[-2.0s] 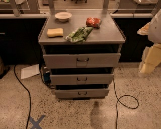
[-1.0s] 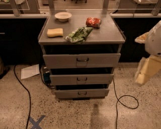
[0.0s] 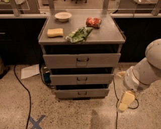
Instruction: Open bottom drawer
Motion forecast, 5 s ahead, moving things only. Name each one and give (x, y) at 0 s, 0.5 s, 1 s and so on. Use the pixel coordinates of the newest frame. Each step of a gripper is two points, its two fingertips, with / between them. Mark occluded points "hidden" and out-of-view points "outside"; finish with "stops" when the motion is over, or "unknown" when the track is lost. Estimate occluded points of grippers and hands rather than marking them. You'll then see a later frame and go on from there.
robot gripper with yellow fingers: (117, 74)/(119, 111) (114, 76)/(116, 112) (106, 81)/(106, 115) (100, 83)/(98, 113) (98, 85)/(95, 113) (97, 86)/(93, 114) (95, 87)/(91, 113) (90, 87)/(85, 111) (89, 90)/(84, 112) (88, 90)/(83, 111) (86, 90)/(81, 110)

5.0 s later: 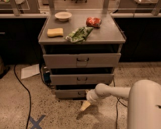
robot gripper with yellow fingers: (86, 90)/(81, 110) (85, 89)/(81, 108) (88, 88)/(83, 106) (89, 87)/(84, 104) (88, 87)/(84, 104) (86, 86)/(82, 103) (85, 86)/(81, 102) (85, 88)/(81, 105) (87, 91)/(82, 108) stops

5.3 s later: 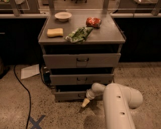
grey drawer with black handle: (82, 90) (82, 90) (82, 91) (82, 92) (82, 93) (82, 94) (82, 94) (82, 99) (82, 100) (82, 101) (83, 106)
robot gripper with yellow fingers: (87, 90)/(83, 107) (88, 90)/(83, 107) (88, 91)/(83, 108) (88, 92)/(83, 108) (88, 93)/(83, 109) (89, 94)/(83, 110) (88, 95)/(83, 112) (87, 100)/(83, 116) (87, 102)/(83, 117) (87, 105)/(82, 121) (87, 111)/(82, 126)

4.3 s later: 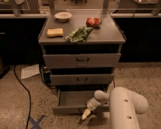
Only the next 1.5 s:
grey drawer with black handle: (82, 100) (82, 104) (83, 106) (83, 106)
robot gripper with yellow fingers: (87, 103)/(83, 119) (87, 109)/(82, 125) (87, 111)/(82, 127) (87, 112)/(83, 128)

